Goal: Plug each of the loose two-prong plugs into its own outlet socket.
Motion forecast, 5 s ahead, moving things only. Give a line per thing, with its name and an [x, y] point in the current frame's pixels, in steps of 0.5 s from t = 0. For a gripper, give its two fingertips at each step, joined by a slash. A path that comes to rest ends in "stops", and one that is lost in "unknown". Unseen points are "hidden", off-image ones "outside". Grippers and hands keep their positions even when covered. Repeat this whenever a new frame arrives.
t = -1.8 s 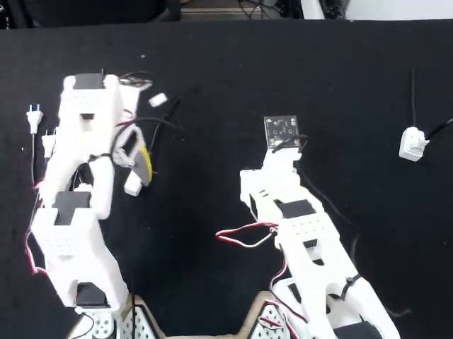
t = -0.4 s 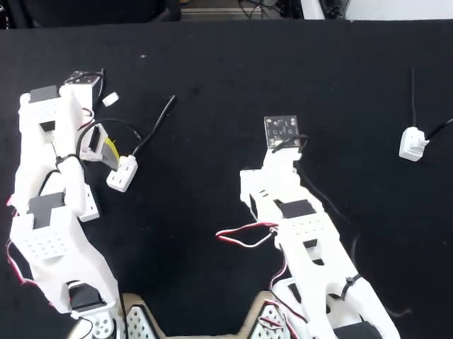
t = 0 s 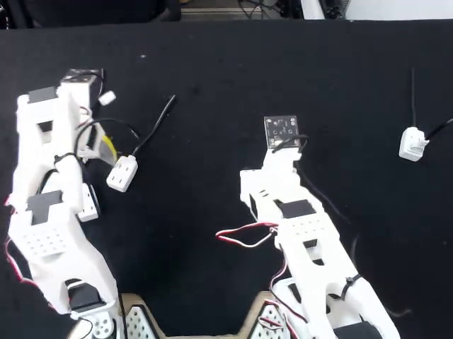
white outlet socket with black cord: [122, 173] [123, 174] [161, 179] [164, 181] [164, 181] [164, 181] [164, 181] [164, 181] [164, 181] [164, 181] [177, 176]
white outlet socket with black cord: [86, 202] [90, 203] [123, 209] [133, 214] [134, 215] [134, 215] [134, 215] [127, 216] [76, 201] [82, 207] [83, 208]
white two-prong plug with black cord: hidden [92, 143] [133, 150] [142, 156] [138, 157] [135, 157] [135, 157] [135, 157] [125, 154] [123, 154] hidden
left gripper: [76, 162]/[115, 164] [78, 177]/[109, 179] [115, 185]/[149, 191] [109, 185]/[145, 191] [76, 177]/[111, 180] [71, 171]/[109, 176] [100, 188]/[137, 196] [105, 198]/[142, 209] [64, 194]/[96, 193] [61, 182]/[102, 183] [100, 174]/[135, 177]

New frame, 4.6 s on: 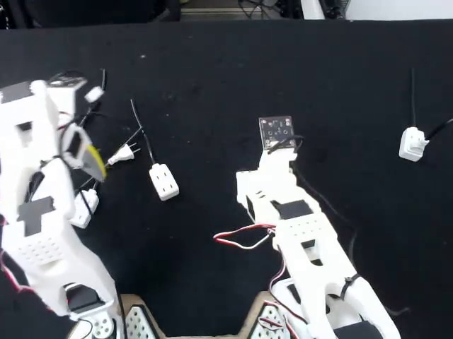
white outlet socket with black cord: [164, 181] [180, 174] [195, 168] [206, 167] [216, 170] [222, 172] stops
white two-prong plug with black cord: [122, 154] hidden hidden hidden hidden hidden hidden hidden hidden [126, 177] [124, 175]
left gripper: [60, 180]/[103, 181] [110, 172]/[143, 176] [160, 164]/[182, 170] [181, 151]/[198, 159] [174, 161]/[200, 172] [165, 156]/[195, 166] [149, 131]/[177, 137] [136, 137]/[165, 141] [127, 149]/[159, 154] [99, 162]/[134, 175] [87, 172]/[115, 192]
right gripper: [262, 215]/[270, 214] [267, 213]/[276, 213] [272, 212]/[281, 212] [275, 211]/[284, 211] [275, 210]/[284, 210] [274, 210]/[282, 210] [264, 212]/[272, 211] [248, 214]/[257, 212] [251, 203]/[260, 201] [255, 201]/[263, 200] [256, 206]/[265, 204]

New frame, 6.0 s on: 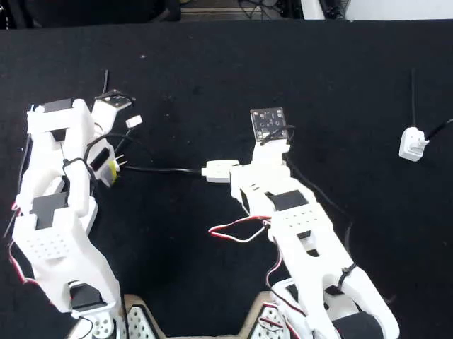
white outlet socket with black cord: [84, 216] [86, 213] [85, 210] [82, 210] [80, 209] [80, 209] [80, 209] [80, 209] [80, 210] [72, 210] [59, 208]
white two-prong plug with black cord: [112, 167] [110, 160] [108, 159] [100, 155] [108, 133] [172, 108] [219, 150] [220, 164] stops
left gripper: [96, 172]/[110, 186] [93, 165]/[102, 174] [94, 165]/[103, 173] [89, 157]/[98, 165] [96, 143]/[105, 149] [157, 119]/[165, 124] [208, 154]/[216, 159] [200, 166]/[212, 173] [112, 179]/[138, 185] [49, 185]/[82, 189] [51, 181]/[83, 185]
right gripper: [256, 206]/[265, 204] [256, 206]/[265, 204] [256, 206]/[265, 204] [256, 206]/[265, 204] [256, 206]/[265, 204] [282, 198]/[290, 200] [287, 196]/[294, 199] [287, 196]/[294, 199] [285, 197]/[293, 200] [280, 198]/[288, 200] [267, 200]/[275, 202]

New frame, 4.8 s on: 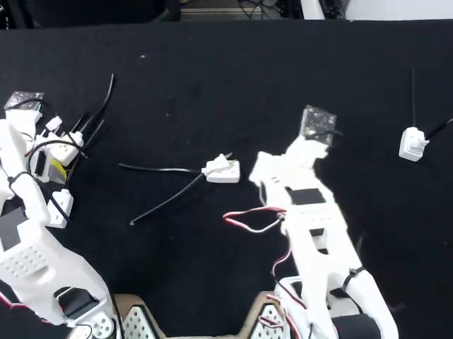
white two-prong plug with black cord: [217, 165] [217, 165] [217, 165] [223, 174] [240, 200] [236, 203] [237, 204] [237, 208] [236, 204] [236, 201] hidden
left gripper: [33, 181]/[64, 182] [77, 182]/[110, 189] [121, 184]/[154, 197] [158, 193]/[185, 207] [165, 195]/[188, 209] [150, 185]/[160, 190] [148, 191]/[157, 194] stops
right gripper: [274, 198]/[282, 201] [256, 202]/[264, 204] [242, 206]/[250, 207] [248, 204]/[257, 206] [267, 199]/[276, 202] [249, 205]/[264, 209] [238, 201]/[258, 206] [236, 206]/[254, 208] [236, 201]/[248, 203] [261, 186]/[272, 187] [317, 159]/[327, 158]

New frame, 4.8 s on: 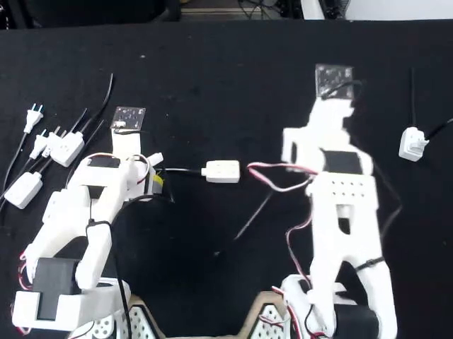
right gripper: [299, 167]/[309, 169] [344, 147]/[354, 143] [309, 175]/[313, 166] [292, 205]/[296, 196] [293, 212]/[298, 203] [297, 213]/[302, 205] [298, 211]/[304, 203] [296, 202]/[302, 194] [293, 195]/[301, 187] [292, 193]/[299, 186] [291, 192]/[298, 184]

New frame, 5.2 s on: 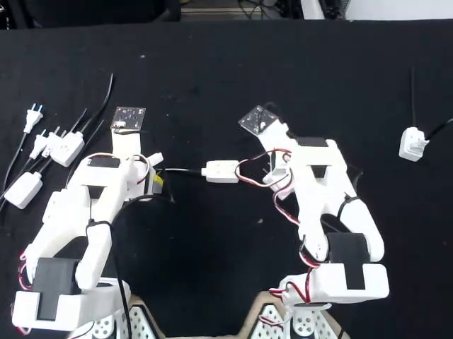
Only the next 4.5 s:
right gripper: [290, 191]/[297, 184] [290, 188]/[298, 181] [292, 184]/[299, 177] [292, 187]/[299, 179] [287, 196]/[293, 188] [287, 206]/[292, 197] [291, 203]/[296, 194] [297, 193]/[303, 185] [302, 185]/[309, 177] [300, 189]/[307, 181]

